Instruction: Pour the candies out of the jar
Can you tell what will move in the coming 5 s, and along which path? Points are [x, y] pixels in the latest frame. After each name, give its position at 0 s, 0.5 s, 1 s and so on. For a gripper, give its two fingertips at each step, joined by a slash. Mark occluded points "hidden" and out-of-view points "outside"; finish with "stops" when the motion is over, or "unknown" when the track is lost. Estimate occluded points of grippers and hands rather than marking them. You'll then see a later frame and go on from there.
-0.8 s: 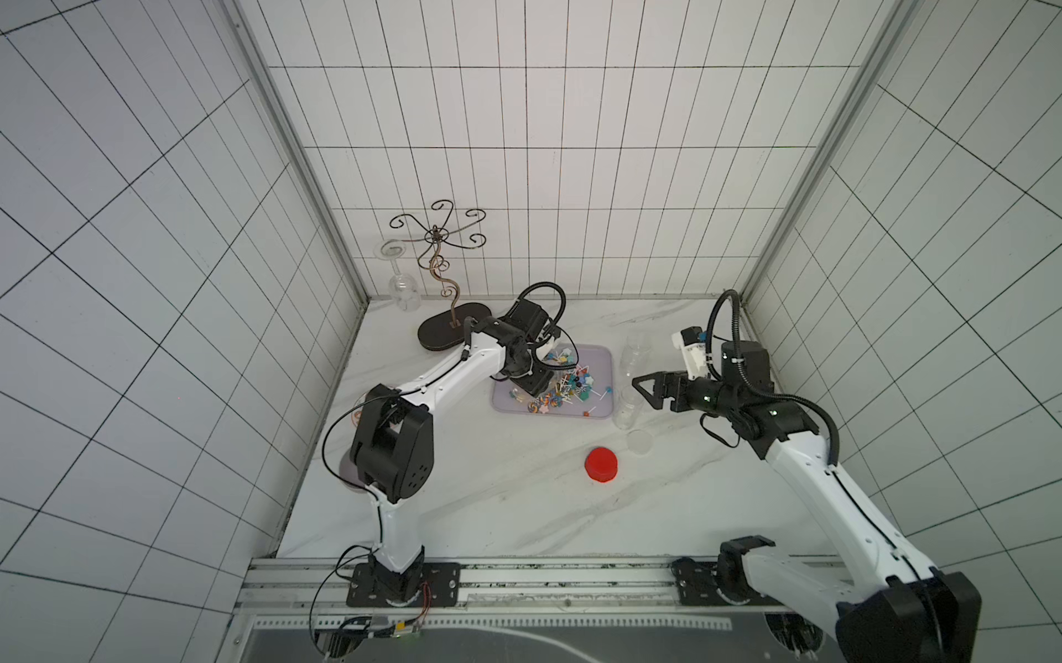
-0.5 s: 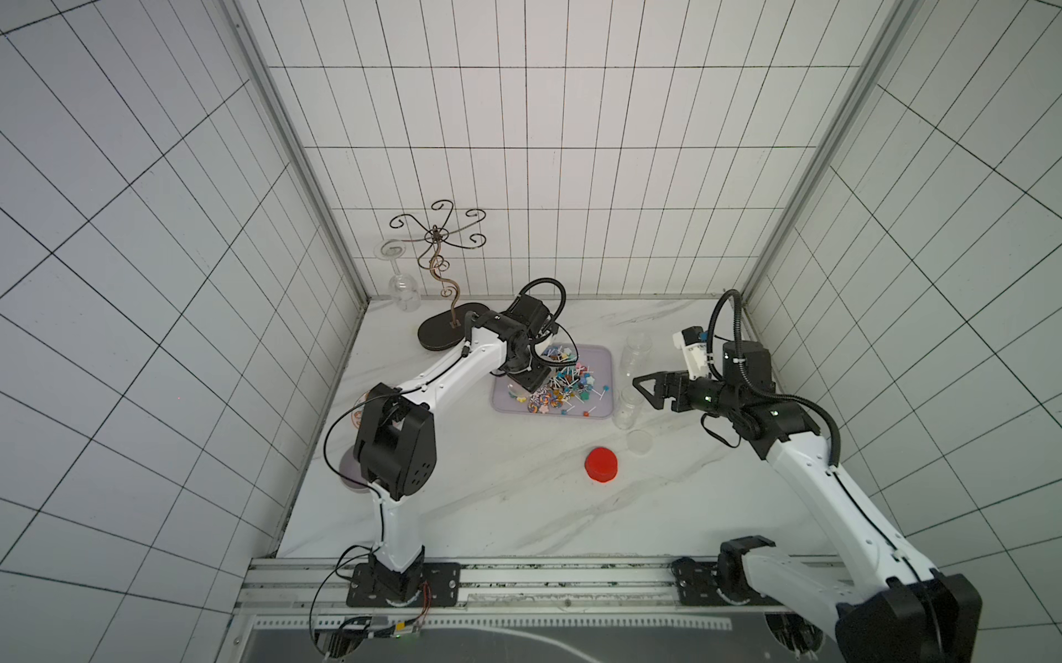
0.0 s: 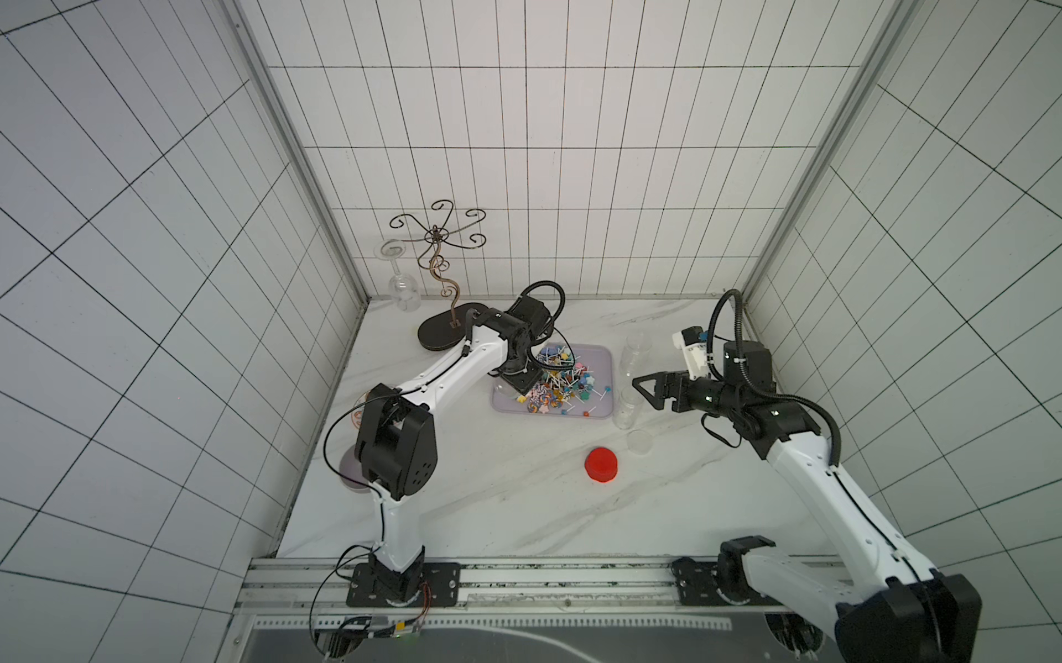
clear plastic jar: [539, 356] [536, 356] [543, 363] [553, 371] [558, 375] [557, 374] [555, 372] [554, 376] [554, 384] [554, 391] [559, 411]
robot's left gripper: [506, 371]/[528, 388] [503, 365]/[526, 382] [514, 362]/[534, 377] [534, 371]/[546, 391] [540, 372]/[548, 393] [540, 371]/[549, 392] [537, 368]/[546, 388] [535, 368]/[544, 386] [534, 369]/[543, 387] [527, 354]/[542, 379] [503, 339]/[526, 358]
robot's right gripper: [634, 381]/[660, 379] [631, 383]/[654, 381] [621, 373]/[634, 371] [604, 358]/[608, 353] [584, 361]/[587, 357] [581, 355]/[582, 353] [581, 357]/[581, 357] [578, 360]/[579, 359] [578, 360]/[578, 360] [577, 376]/[577, 376] [580, 389]/[581, 389]

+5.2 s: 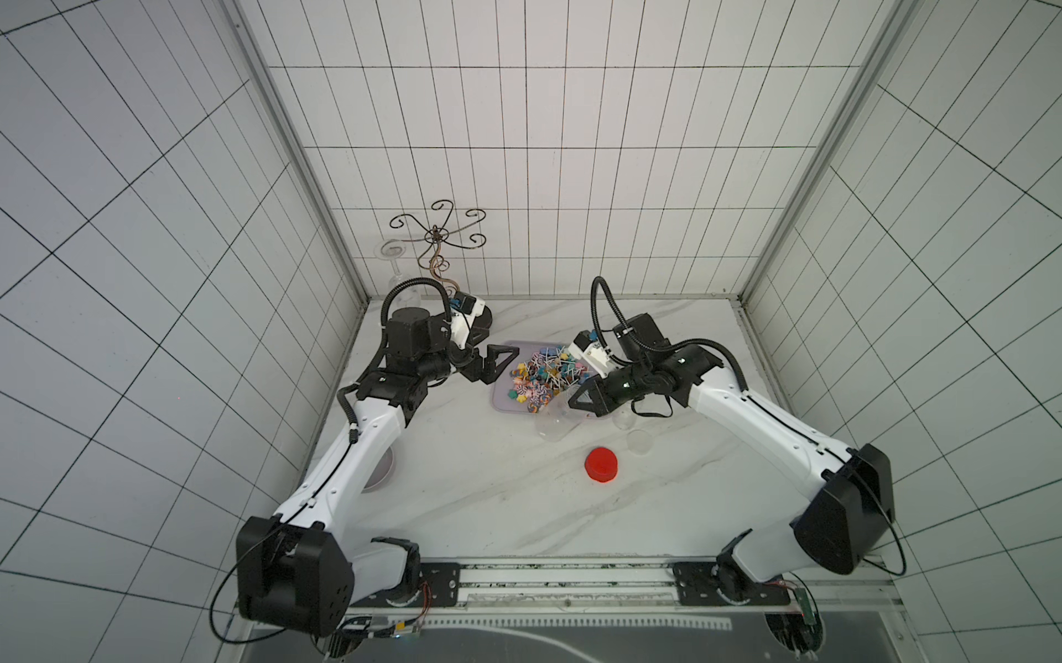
clear plastic jar: [561, 419] [556, 441] stops
robot's left gripper: [489, 333]/[518, 351] [457, 345]/[494, 355] [439, 342]/[480, 347] [433, 343]/[475, 345] [425, 350]/[469, 354] [415, 369]/[457, 370] stops
robot's right gripper: [569, 404]/[570, 404] [555, 435]/[556, 435] [548, 441]/[557, 434] [541, 417]/[558, 404] [581, 346]/[619, 334] [648, 319]/[690, 318] [680, 338]/[727, 342] [693, 348]/[739, 354] [689, 358]/[734, 363] [685, 374]/[728, 379] [684, 377]/[725, 379]

